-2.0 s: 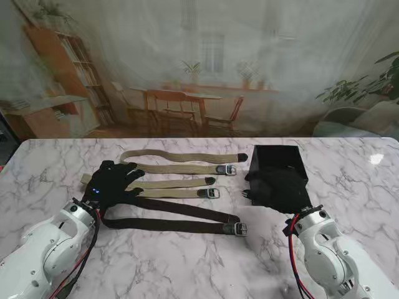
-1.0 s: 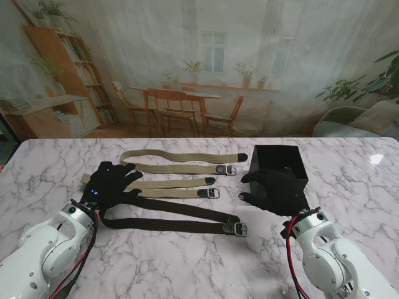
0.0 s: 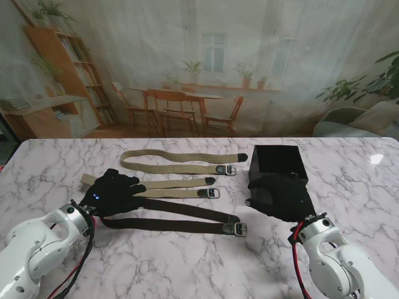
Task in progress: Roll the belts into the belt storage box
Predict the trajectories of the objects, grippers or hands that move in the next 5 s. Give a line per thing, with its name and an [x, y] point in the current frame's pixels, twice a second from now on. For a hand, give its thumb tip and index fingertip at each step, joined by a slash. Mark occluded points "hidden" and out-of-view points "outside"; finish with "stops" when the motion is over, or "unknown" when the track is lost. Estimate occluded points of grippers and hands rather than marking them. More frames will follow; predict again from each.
dark brown belt: [171, 216] [171, 216] [171, 216] [171, 216] [172, 216] [172, 217] [175, 217] [190, 215] [202, 215] stops
left hand: [145, 201]/[145, 188] [118, 236]/[129, 210] [111, 233]/[122, 213] [110, 230]/[118, 217] [110, 230]/[117, 218] [110, 230]/[116, 220] [117, 227]/[121, 217] [145, 211]/[150, 203] [160, 207]/[166, 199] [166, 210]/[171, 201] [161, 209]/[167, 201]
right hand: [246, 202]/[249, 186] [251, 201]/[254, 184] [251, 201]/[255, 184] [251, 201]/[255, 184] [251, 201]/[254, 184] [251, 202]/[254, 184] [243, 220]/[243, 200] [217, 230]/[216, 202] [199, 227]/[199, 193] [191, 231]/[199, 196] [203, 234]/[207, 215]

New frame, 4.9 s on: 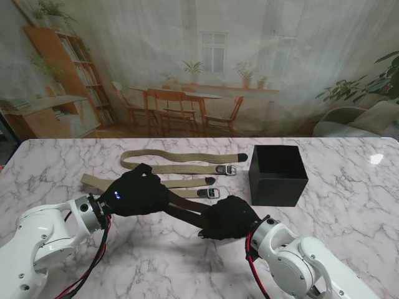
dark brown belt: [204, 217] [203, 214] [211, 216] [216, 218] [217, 218] [220, 215] [212, 218] [199, 220] [193, 227] [190, 232] [190, 233]
left hand: [163, 209]/[168, 201] [153, 211]/[158, 203] [159, 219]/[168, 201] [165, 235]/[180, 205] [176, 254]/[196, 214] [183, 237]/[189, 226] [160, 229]/[163, 224] [134, 228]/[137, 222] [129, 239]/[132, 233] [122, 244]/[127, 238] [114, 254]/[122, 234]
right hand: [199, 235]/[204, 216] [219, 232]/[224, 214] [231, 230]/[235, 213] [240, 228]/[243, 213] [241, 226]/[244, 212] [244, 227]/[248, 212] [251, 227]/[254, 214] [256, 230]/[258, 217] [260, 239]/[260, 226] [262, 244]/[261, 229] [263, 247]/[262, 231]

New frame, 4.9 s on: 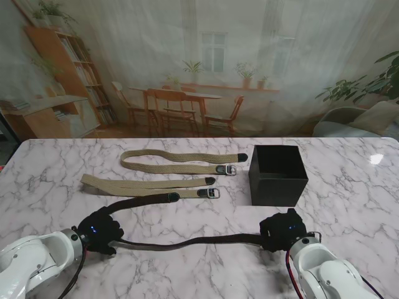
left hand: [115, 254]/[122, 234] [113, 255]/[122, 234] [114, 255]/[123, 234] [115, 254]/[123, 234] [115, 253]/[123, 233] [115, 252]/[123, 232] [114, 250]/[122, 230] [116, 240]/[123, 222] [125, 224]/[130, 207] [133, 216]/[138, 201] [138, 213]/[143, 197]
right hand: [262, 247]/[262, 231] [263, 247]/[264, 232] [265, 247]/[262, 232] [264, 246]/[259, 229] [262, 246]/[256, 226] [261, 248]/[257, 228] [261, 244]/[254, 223] [260, 238]/[252, 219] [259, 237]/[254, 218] [267, 230]/[266, 216] [289, 229]/[271, 211]

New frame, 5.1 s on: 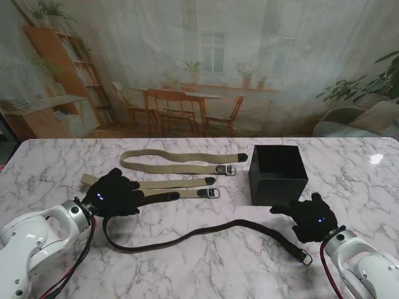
left hand: [138, 213]/[143, 197] [140, 214]/[145, 197] [140, 214]/[145, 197] [140, 214]/[145, 197] [142, 213]/[147, 197] [148, 220]/[153, 203] [153, 243]/[161, 221] [138, 250]/[147, 239] [130, 244]/[135, 235] [125, 241]/[132, 232] [125, 241]/[132, 232]
right hand: [294, 229]/[271, 210] [299, 245]/[273, 226] [295, 250]/[263, 227] [293, 249]/[271, 233] [284, 250]/[269, 233] [277, 248]/[266, 231] [279, 244]/[265, 231] [284, 249]/[270, 237] [278, 250]/[276, 239] [277, 247]/[273, 235] [272, 242]/[262, 227]

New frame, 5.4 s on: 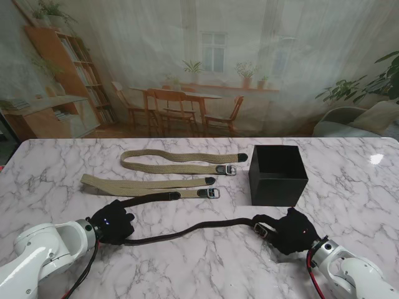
dark brown belt: [189, 226] [190, 226] [191, 226] [192, 227] [193, 227] [193, 227] [193, 229] [193, 231] [194, 230] [197, 228] [200, 228]
left hand: [125, 242]/[132, 232] [127, 243]/[133, 231] [131, 238]/[136, 225] [135, 228]/[138, 214] [136, 222]/[139, 209] [137, 221]/[140, 208] [138, 220]/[141, 207] stops
right hand: [269, 238]/[254, 221] [267, 245]/[258, 227] [267, 254]/[262, 232] [274, 256]/[262, 233] [279, 254]/[263, 234] [281, 253]/[263, 236] [279, 252]/[265, 239] [270, 251]/[261, 235] [262, 247]/[253, 229] [259, 244]/[249, 227] [259, 251]/[253, 231]

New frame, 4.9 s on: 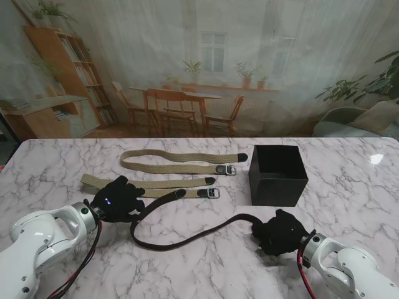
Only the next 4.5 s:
dark brown belt: [199, 228] [202, 229] [203, 231] [204, 233] [204, 236] [205, 235] [208, 232] [211, 233] stops
right hand: [260, 249]/[253, 229] [262, 251]/[254, 233] [267, 247]/[254, 233] [265, 247]/[254, 233] [261, 249]/[253, 233] [256, 246]/[247, 228] [253, 243]/[242, 227] [253, 251]/[245, 235] [256, 253]/[244, 237] [257, 250]/[243, 236]

